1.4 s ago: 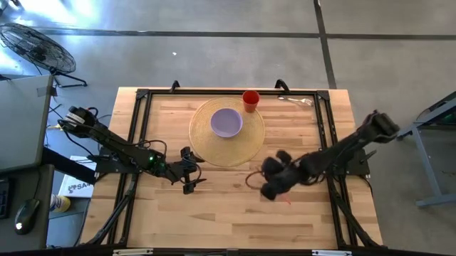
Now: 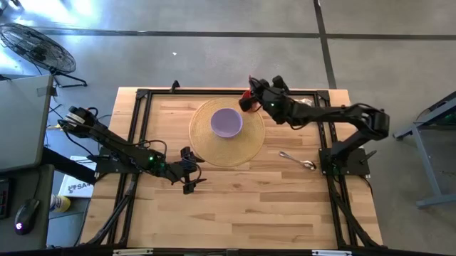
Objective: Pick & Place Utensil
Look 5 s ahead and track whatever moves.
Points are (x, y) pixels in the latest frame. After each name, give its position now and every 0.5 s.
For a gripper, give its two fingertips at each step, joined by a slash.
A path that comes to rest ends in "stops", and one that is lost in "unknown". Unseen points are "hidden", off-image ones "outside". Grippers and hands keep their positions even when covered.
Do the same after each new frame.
pink plastic utensil: (251, 87) hidden hidden hidden (259, 102) stops
metal spoon: (298, 160) (298, 160) (298, 160) (298, 160) (298, 160) hidden (298, 160) (298, 160) (299, 161) (292, 164) (272, 172)
robot's right gripper: (250, 80)/(250, 80) (251, 84)/(254, 81) (253, 85)/(261, 80) (253, 101)/(261, 93) (267, 153)/(271, 143) (294, 174)/(298, 165) (303, 167)/(308, 159) (301, 165)/(304, 160) (300, 165)/(302, 162) (297, 163)/(297, 163) (271, 176)/(271, 176)

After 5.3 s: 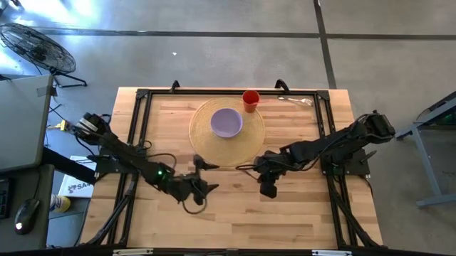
metal spoon: (257, 179) (255, 180) (254, 182) (253, 183) (252, 186) (252, 187) (252, 187) (249, 189) (238, 176) (226, 130) (219, 122)
robot's left gripper: (219, 167)/(219, 184) (238, 165)/(235, 182) (241, 173)/(237, 183) (242, 177)/(240, 182) (241, 178)/(240, 180) (241, 182)/(240, 184) (242, 182)/(240, 186) (242, 186)/(241, 187) (231, 179)/(231, 179) (220, 117)/(220, 117) (210, 112)/(210, 112)
robot's right gripper: (258, 182)/(258, 181) (256, 182)/(256, 181) (255, 184)/(255, 183) (254, 185)/(254, 184) (253, 188)/(253, 187) (253, 188)/(253, 187) (253, 188)/(252, 187) (252, 189)/(252, 189) (242, 178)/(242, 173) stops

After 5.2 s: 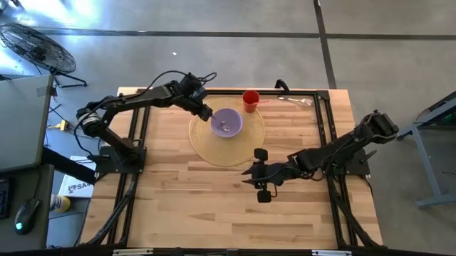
robot's left gripper: (211, 113)/(211, 113) (212, 115)/(212, 115) (211, 114)/(212, 115) (207, 109)/(211, 112) (193, 105)/(196, 109) (194, 123)/(197, 128) (197, 136)/(198, 141) stops
robot's right gripper: (242, 181)/(242, 175) (242, 180)/(242, 174) (242, 180)/(242, 174) (242, 179)/(242, 173) (253, 153)/(254, 147) (268, 107)/(271, 103) (291, 74)/(300, 73) (296, 77)/(304, 80) (297, 91)/(304, 93) (296, 94)/(302, 95) (297, 98)/(304, 96)

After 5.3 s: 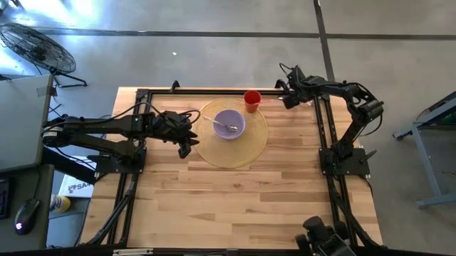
metal fork: (296, 100) (298, 101) (300, 101) (300, 100) hidden hidden hidden (302, 90) (285, 116) (270, 151) (249, 168)
robot's left gripper: (197, 136)/(199, 142) (197, 137)/(199, 142) (197, 137)/(199, 142) (197, 137)/(199, 142) (198, 137)/(200, 142) (198, 137)/(200, 142) (198, 136)/(200, 141) (196, 133)/(198, 139) (191, 137)/(191, 143) (197, 140)/(195, 147) (205, 148)/(202, 158)
robot's right gripper: (297, 100)/(303, 98) (298, 105)/(303, 102) (299, 105)/(303, 102) (300, 104)/(301, 103) (300, 105)/(301, 105) (302, 113)/(303, 113) (303, 108)/(303, 108) (307, 103)/(307, 103) (289, 122)/(289, 122) (270, 150)/(270, 150) (246, 163)/(246, 163)

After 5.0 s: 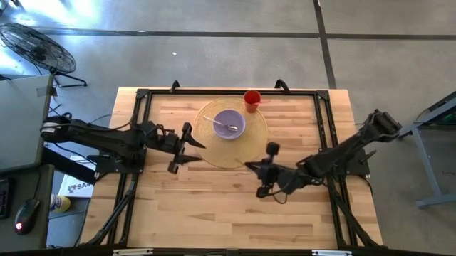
metal fork: (249, 168) (234, 168) (232, 164) (232, 164) (232, 157) (231, 142) (231, 127) (230, 117) stops
robot's left gripper: (205, 148)/(202, 158) (217, 149)/(212, 165) (224, 150)/(220, 164) (222, 155)/(220, 160) (223, 151)/(223, 152) (226, 113)/(226, 113) (230, 97)/(230, 97) (230, 97)/(231, 97) (228, 98)/(228, 98) (225, 98)/(227, 99) (221, 98)/(226, 100)
robot's right gripper: (246, 163)/(246, 163) (228, 163)/(228, 163) (228, 160)/(228, 160) (228, 159)/(228, 159) (228, 161)/(229, 159) (233, 162)/(237, 152) (235, 167)/(238, 156) stops

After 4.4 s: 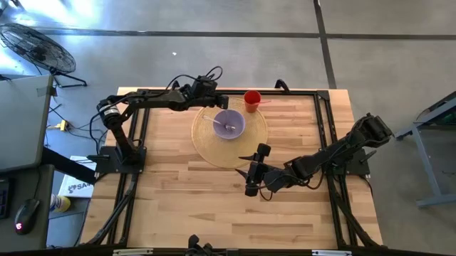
robot's left gripper: (225, 98)/(227, 99) (222, 98)/(227, 99) (213, 98)/(219, 101) (194, 104)/(198, 109) (186, 138)/(186, 139) (179, 148)/(179, 149) (181, 145)/(181, 145) stops
robot's right gripper: (236, 169)/(239, 158) (236, 169)/(239, 158) (236, 169)/(239, 159) (236, 171)/(238, 161) (231, 167)/(233, 156) (238, 154)/(238, 143) (242, 154)/(242, 143) (242, 159)/(242, 148) (256, 157)/(256, 147) (286, 151)/(286, 141) (288, 152)/(288, 143)

